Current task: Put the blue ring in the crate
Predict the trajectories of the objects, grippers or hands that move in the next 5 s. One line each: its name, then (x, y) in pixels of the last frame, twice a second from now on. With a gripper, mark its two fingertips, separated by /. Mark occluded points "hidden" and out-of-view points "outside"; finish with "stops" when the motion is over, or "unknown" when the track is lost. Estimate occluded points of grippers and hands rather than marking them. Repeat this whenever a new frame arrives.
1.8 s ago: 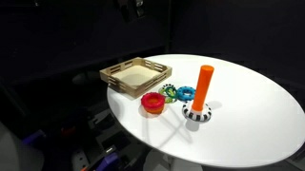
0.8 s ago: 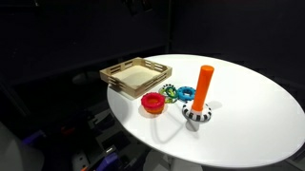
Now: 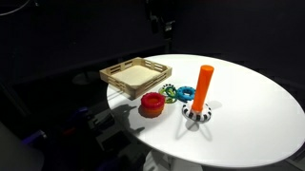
gripper: (167, 40)/(157, 36) (169, 53)/(161, 46) (166, 58)/(162, 50) (166, 67)/(167, 58) (175, 74)/(178, 64) (178, 83)/(182, 74) (181, 94)/(186, 84) (180, 99)/(185, 90) (180, 99)/(185, 90) (181, 101)/(186, 91) (180, 104)/(186, 94)

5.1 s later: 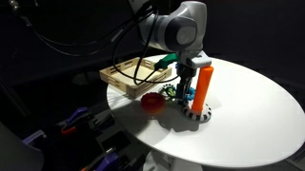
blue ring: (186, 94) (187, 94) (187, 86) (185, 77) (183, 71) (183, 70) (180, 69) (173, 65) (165, 61) (157, 60) (153, 65)
gripper: (181, 104)/(186, 95) (184, 101)/(187, 97) (186, 93)/(188, 90) (182, 83)/(184, 80) (181, 76)/(183, 73) (181, 75)/(183, 72) (179, 75)/(180, 73) (173, 68)/(174, 66) (166, 64)/(166, 61) (159, 63)/(158, 61) (154, 69)/(153, 66)

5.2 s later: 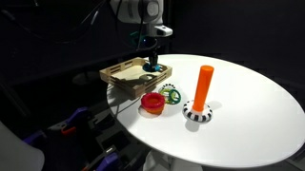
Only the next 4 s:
blue ring: (152, 67) (151, 74) (151, 75) stops
gripper: (153, 72)/(152, 70) (153, 77)/(152, 75) (154, 79)/(152, 76) (158, 75)/(153, 69) (164, 66)/(160, 60) (172, 60)/(168, 54) (176, 53)/(169, 47) (175, 42)/(165, 37) (178, 22)/(165, 20)

